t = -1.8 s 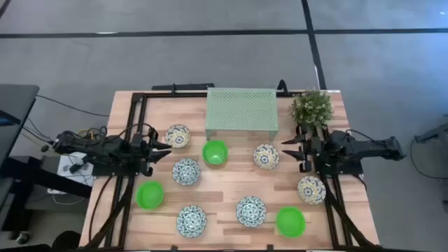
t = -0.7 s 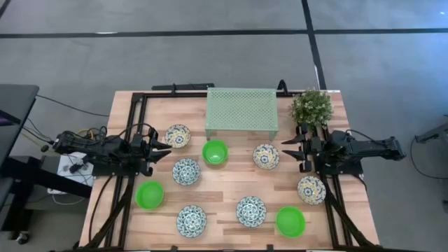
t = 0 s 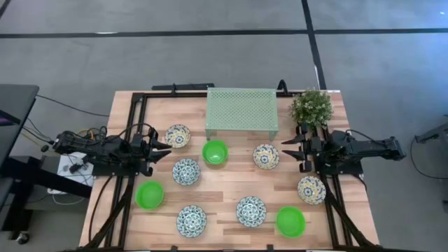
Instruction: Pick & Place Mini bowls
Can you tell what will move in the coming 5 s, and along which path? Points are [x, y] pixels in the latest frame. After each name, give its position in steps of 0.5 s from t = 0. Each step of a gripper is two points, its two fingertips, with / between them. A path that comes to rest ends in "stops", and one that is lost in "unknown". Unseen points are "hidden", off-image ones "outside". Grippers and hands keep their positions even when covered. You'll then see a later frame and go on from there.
robot's left gripper: [172, 148]/[172, 152] [172, 148]/[172, 152] [172, 148]/[172, 152] [172, 148]/[172, 152] [172, 148]/[172, 152] [172, 148]/[172, 152] [172, 147]/[171, 151] [168, 139]/[168, 143] [181, 128]/[182, 133] [184, 135]/[185, 138] [181, 144]/[183, 150]
robot's right gripper: [281, 151]/[281, 144] [281, 151]/[281, 144] [281, 151]/[281, 144] [281, 151]/[281, 144] [281, 151]/[281, 144] [281, 151]/[281, 144] [283, 150]/[282, 143] [290, 143]/[289, 137] [293, 118]/[296, 113] [273, 122]/[276, 116] [259, 125]/[262, 118]

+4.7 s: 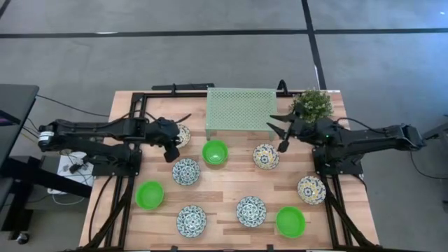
yellow and blue patterned bowl: [178, 136] [178, 135] [178, 134] [178, 128] [179, 112] [202, 102] [215, 109] [215, 104] stops
robot's left gripper: [180, 139]/[181, 143] [181, 143]/[183, 150] [179, 138]/[181, 144] [179, 140]/[179, 140] [184, 121]/[184, 121] [205, 119]/[205, 119] [212, 122]/[212, 122] [212, 115]/[212, 116] [213, 115]/[213, 117] [214, 117]/[214, 125] [193, 146]/[192, 153]
robot's right gripper: [266, 122]/[269, 116] [254, 128]/[257, 121] [245, 140]/[248, 130] [244, 148]/[246, 139] [246, 149]/[247, 141] [246, 147]/[248, 141] [247, 150]/[248, 144] [247, 151]/[248, 145] [247, 151]/[248, 145] [247, 155]/[248, 148] [243, 157]/[244, 149]

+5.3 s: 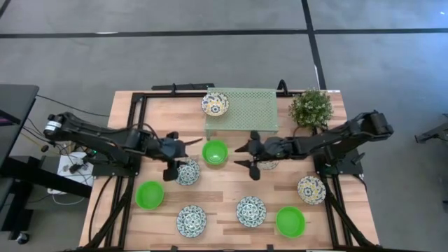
blue and white patterned bowl: [186, 172] [186, 172] [186, 172] [187, 169] [199, 154] [220, 132] [238, 116] [245, 107] [244, 104] stops
robot's left gripper: [187, 157]/[187, 164] [181, 181]/[180, 187] [183, 181]/[181, 187] [186, 179]/[186, 180] [203, 169]/[203, 170] [224, 144]/[224, 145] [240, 128]/[240, 129] [245, 118]/[245, 118] [244, 118]/[244, 119] [242, 114]/[242, 115] [243, 114]/[243, 117]
robot's right gripper: [233, 162]/[234, 152] [223, 162]/[224, 153] [222, 161]/[223, 152] [225, 159]/[224, 151] [246, 159]/[246, 152] [258, 171]/[257, 166] [261, 160]/[263, 155] [262, 164]/[264, 159] [264, 170]/[266, 166] stops

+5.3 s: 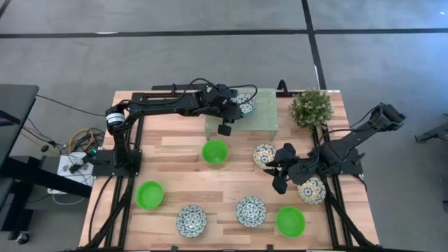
green plastic bowl: [215, 152] [215, 152] [215, 152] [215, 152] [215, 152] [215, 152] [216, 151] [222, 150] [221, 153] [246, 133] [259, 120]
robot's left gripper: [243, 114]/[243, 117] [243, 109]/[242, 115] [243, 105]/[243, 112] [241, 105]/[241, 114] [212, 136]/[212, 142] [199, 144]/[198, 149] stops
robot's right gripper: [264, 171]/[266, 166] [264, 171]/[266, 166] [264, 171]/[266, 166] [264, 171]/[266, 166] [261, 160]/[263, 155] [232, 161]/[232, 156] [220, 166]/[219, 161] [221, 164]/[220, 160] [221, 167]/[221, 167] [239, 158]/[239, 158] [272, 116]/[273, 116]

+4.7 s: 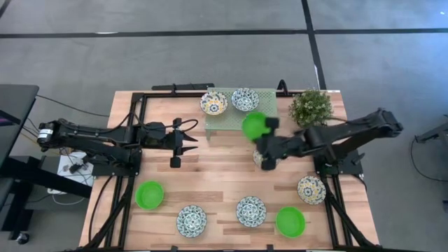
green plastic bowl: [255, 125] [262, 116] [268, 107] [272, 102] stops
robot's right gripper: [253, 140]/[253, 140] [271, 114]/[271, 114] [267, 113]/[267, 113] [265, 113]/[266, 111] [263, 116]/[264, 112] [261, 115]/[262, 111] [260, 112]/[261, 108] [276, 161]/[277, 156] [288, 194]/[289, 190] [283, 202]/[285, 196] [291, 214]/[292, 208]

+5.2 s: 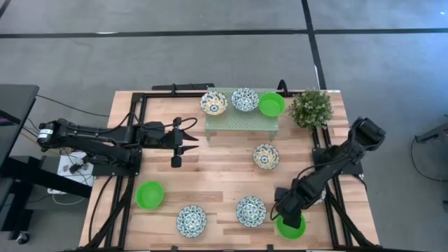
green plastic bowl: [290, 224] [289, 215] [280, 175] [278, 117] [277, 101] [273, 103] stops
robot's left gripper: [199, 141]/[199, 146] [199, 140]/[199, 146] [199, 140]/[199, 146] [200, 140]/[200, 145] [200, 140]/[200, 145] [200, 140]/[200, 145] [200, 140]/[200, 145] [200, 145]/[199, 151] [188, 152]/[188, 156] [176, 164]/[176, 171] [158, 174]/[159, 180]
robot's right gripper: [292, 212]/[293, 206] [291, 207]/[291, 207] [281, 165]/[281, 164] [292, 103]/[292, 103] [288, 98]/[288, 98] [282, 101]/[283, 100] [281, 101]/[284, 99] [277, 95]/[280, 93] [249, 138]/[249, 135] [224, 155]/[224, 151] [220, 162]/[219, 158]

